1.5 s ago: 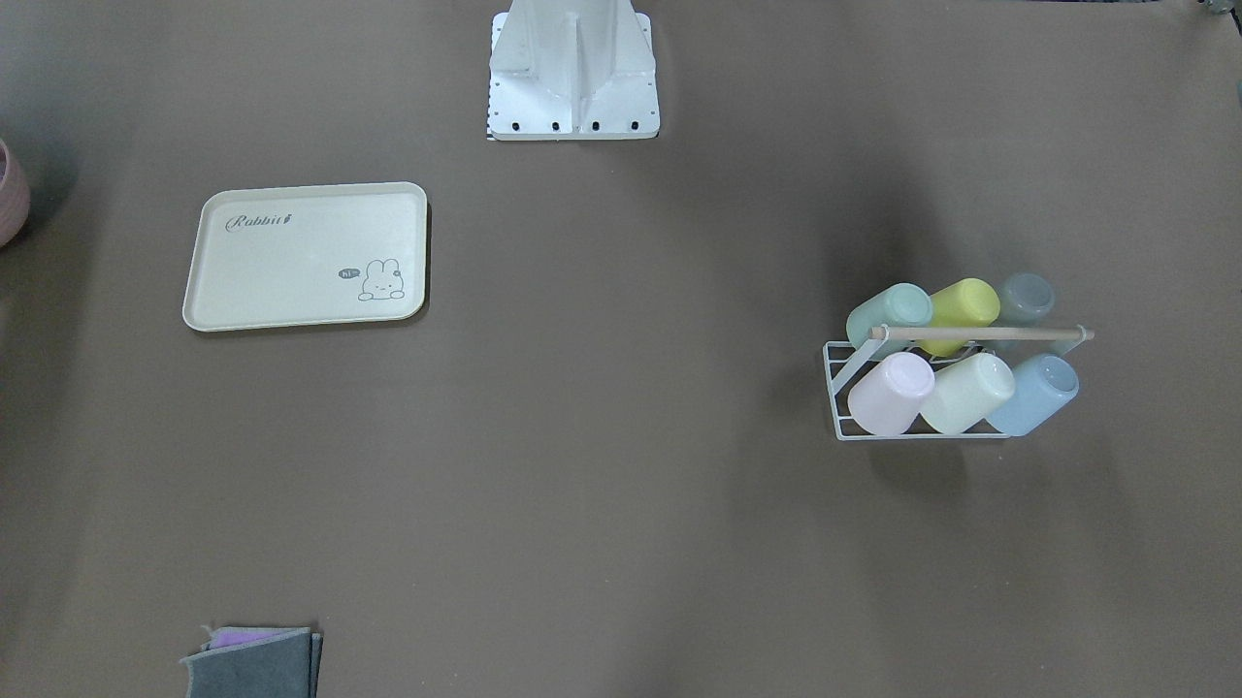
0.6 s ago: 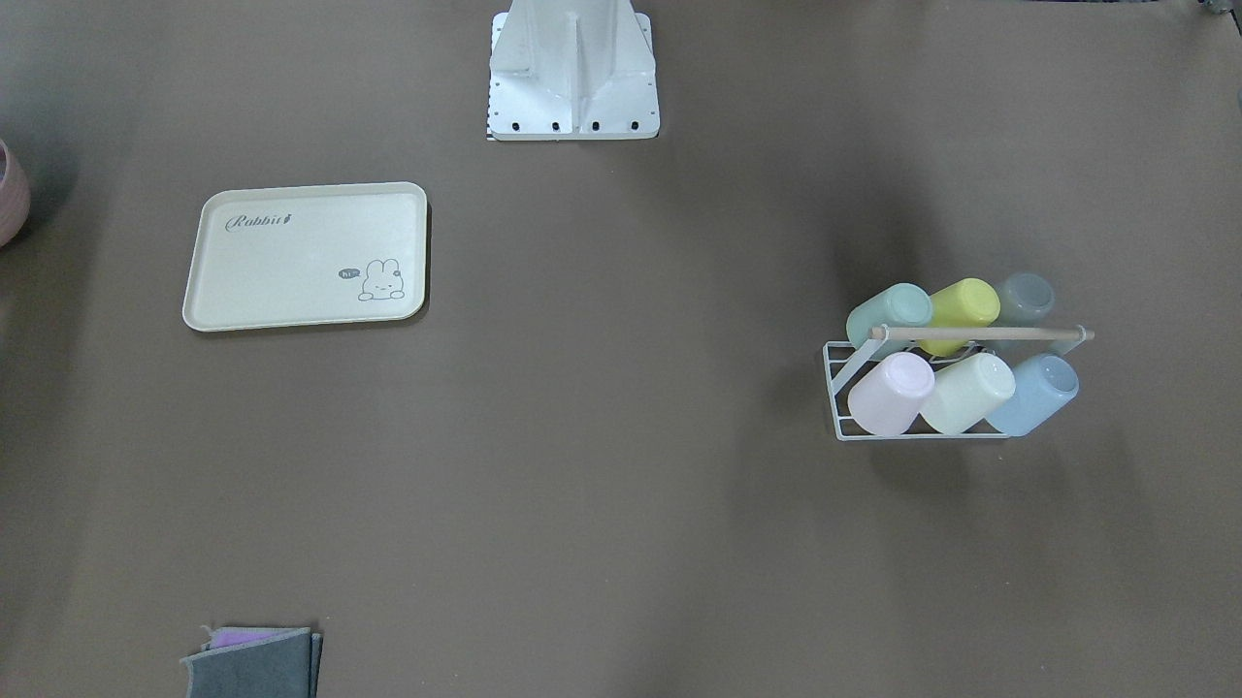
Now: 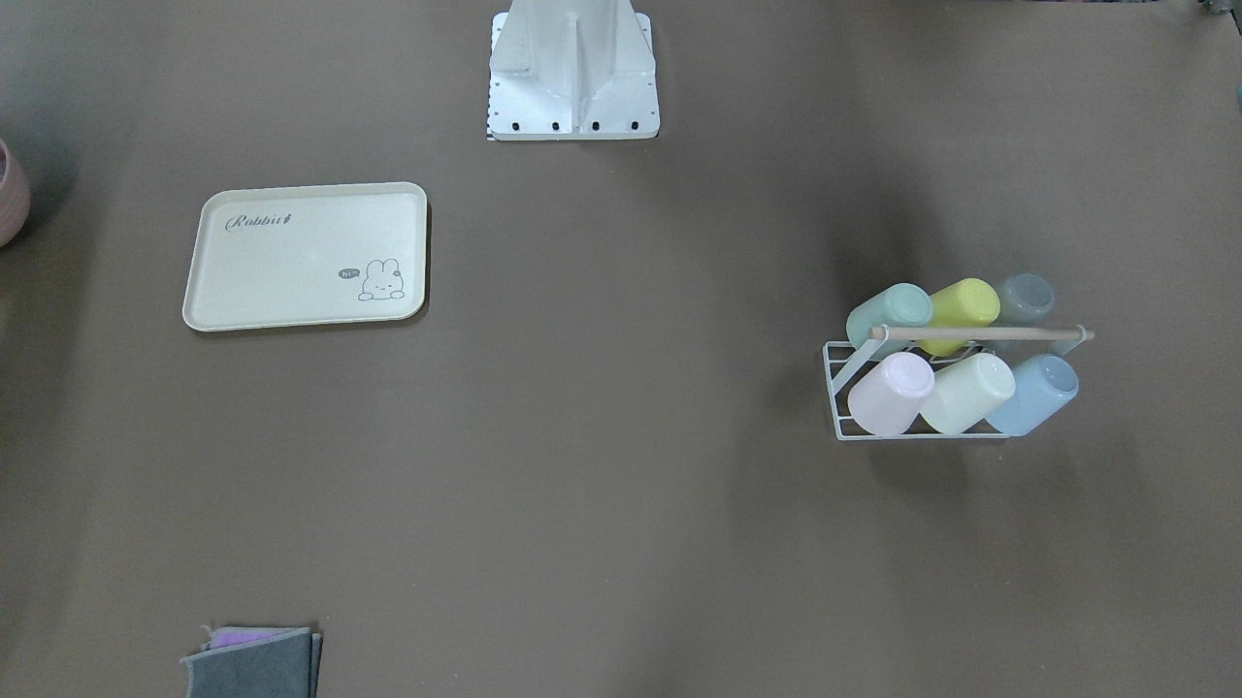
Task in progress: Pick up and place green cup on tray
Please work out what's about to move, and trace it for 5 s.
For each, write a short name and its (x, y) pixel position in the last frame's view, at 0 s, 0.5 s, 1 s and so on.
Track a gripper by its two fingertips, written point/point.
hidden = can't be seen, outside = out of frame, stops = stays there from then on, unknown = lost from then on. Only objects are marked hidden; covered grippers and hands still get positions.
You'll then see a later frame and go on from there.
robot's left gripper: outside outside/(1213, 300) (1239, 278)/(1149, 279) (1133, 276)/(1040, 256) (975, 275)/(908, 235) (877, 251)/(853, 206) (853, 270)/(852, 218) (827, 284)/(839, 232) (829, 311)/(849, 259) (836, 329)/(859, 278) (847, 336)/(869, 287)
robot's right gripper: outside outside outside (17, 230)/outside (169, 271)/(109, 272) (249, 254)/(195, 259) (238, 214)/(184, 218) (212, 231)/(156, 237) (215, 253)/(162, 260) (219, 261)/(183, 266) (216, 262)/(192, 266)

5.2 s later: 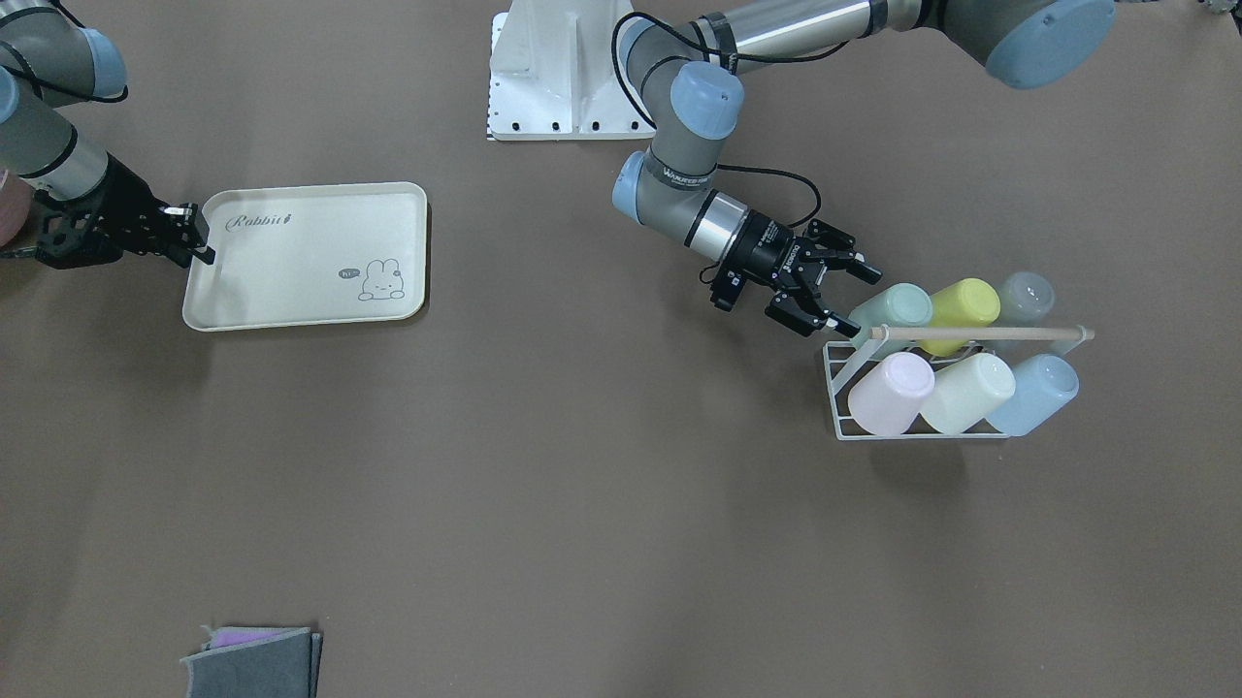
green cup: (889, 316) (889, 316) (889, 316) (889, 316) (889, 316) (893, 319) (897, 321) (902, 318) (908, 312) (902, 284) (890, 247)
white rabbit tray: (307, 256) (307, 256) (298, 262) (282, 269) (271, 277) (326, 349) (380, 421) (435, 440) (491, 431) (534, 444) (574, 465)
robot's left gripper: (859, 330)/(879, 281) (867, 332)/(889, 281) (871, 337)/(894, 287) (875, 338)/(898, 288) (885, 340)/(907, 290) (898, 350)/(920, 299) (908, 352)/(928, 302) (920, 347)/(936, 303) (927, 342)/(942, 303) (938, 309)/(952, 269) (932, 259)/(940, 221)
robot's right gripper: (216, 262)/(193, 265) (210, 265)/(192, 267) (200, 267)/(197, 267) (164, 268)/(162, 268) (148, 285)/(146, 286) (171, 380)/(169, 380) (241, 440)/(239, 440) (307, 435)/(304, 436) (368, 428)/(365, 428) (395, 456)/(392, 456) (440, 473)/(438, 474)

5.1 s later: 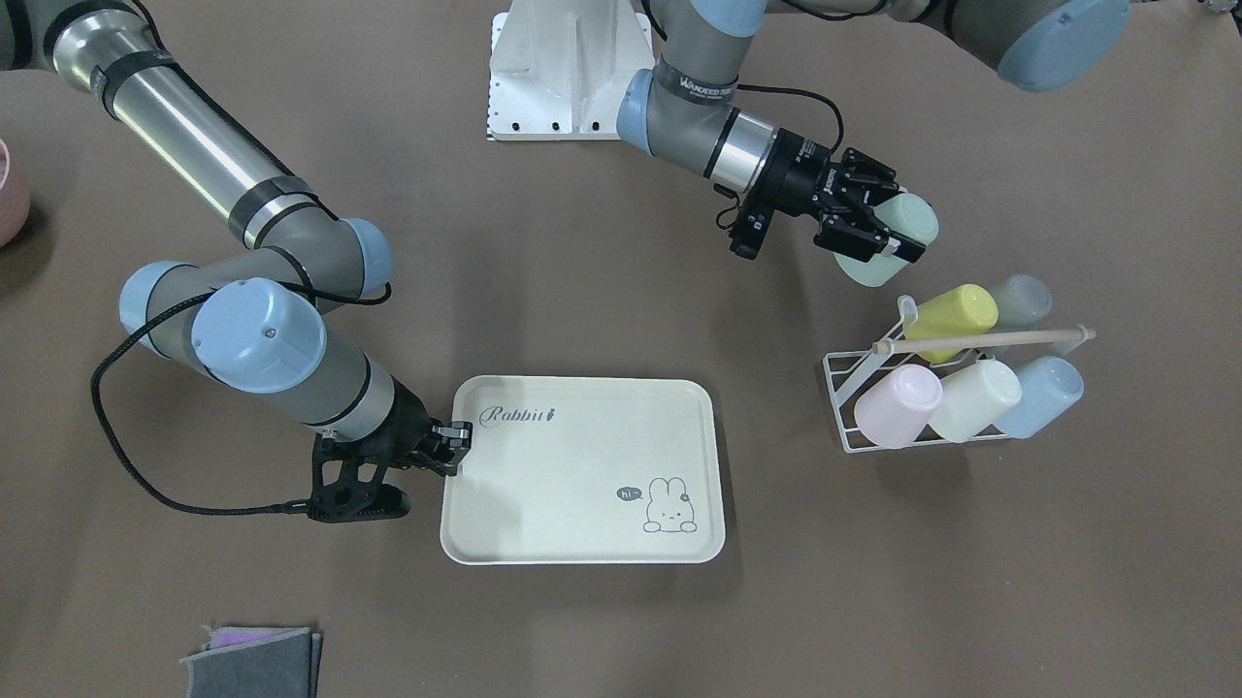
green cup: (887, 239) (790, 243) (701, 256) (630, 283) (582, 316) (567, 358) (579, 400) (600, 442) (610, 468) (611, 479) (610, 478)
robot's left gripper: (921, 253)/(927, 216) (842, 244)/(830, 223) (746, 250)/(712, 245) (674, 279)/(628, 278) (602, 333)/(550, 328) (584, 386)/(532, 377) (617, 436)/(564, 428) (631, 471)/(577, 467) (639, 500)/(586, 500) stops
robot's right gripper: (452, 471)/(449, 471) (463, 462)/(461, 462) (469, 459)/(448, 460) (465, 453)/(397, 457) (340, 405)/(263, 408) (182, 342)/(79, 353) (31, 266)/outside outside outside outside outside

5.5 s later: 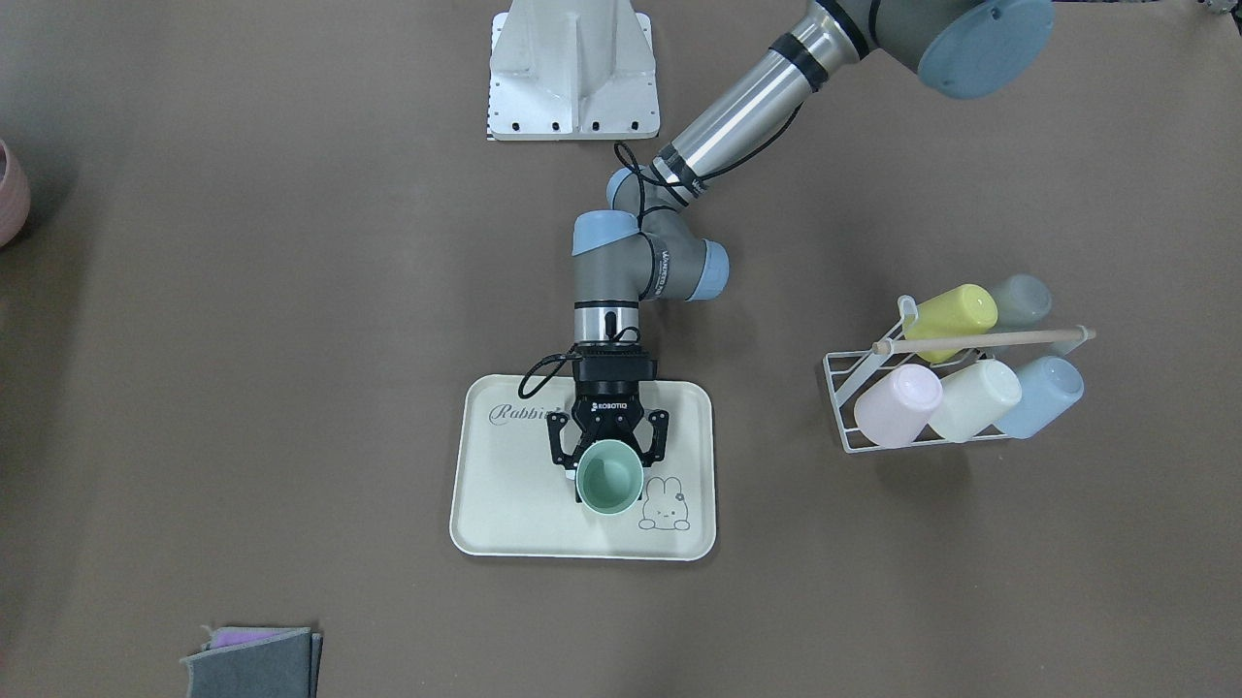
robot's left gripper: (632, 497)/(580, 499) (635, 492)/(574, 493) (635, 484)/(563, 484) (640, 476)/(566, 472) (631, 458)/(557, 445) (650, 441)/(578, 423) (659, 417)/(584, 389) (682, 403)/(603, 369) (750, 416)/(666, 381) (992, 440)/(904, 412) (1218, 370)/(1138, 356)

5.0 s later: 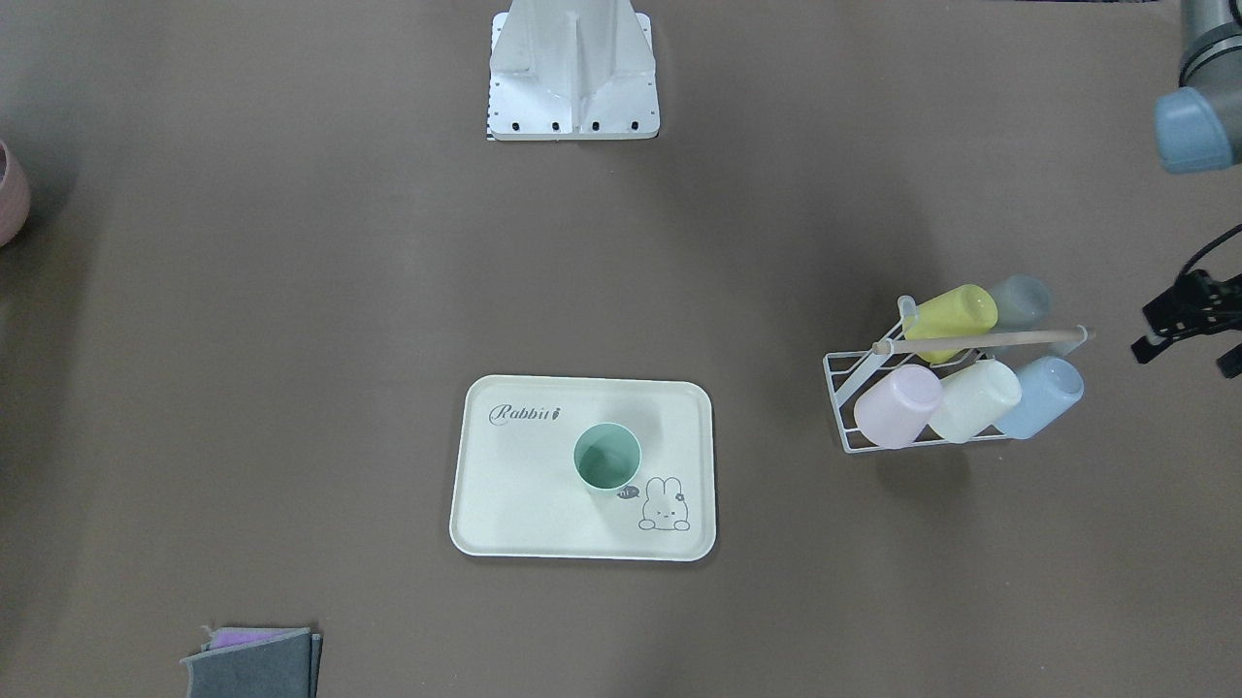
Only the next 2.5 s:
robot's left gripper: (1208, 375)/(1127, 361) outside outside outside outside outside

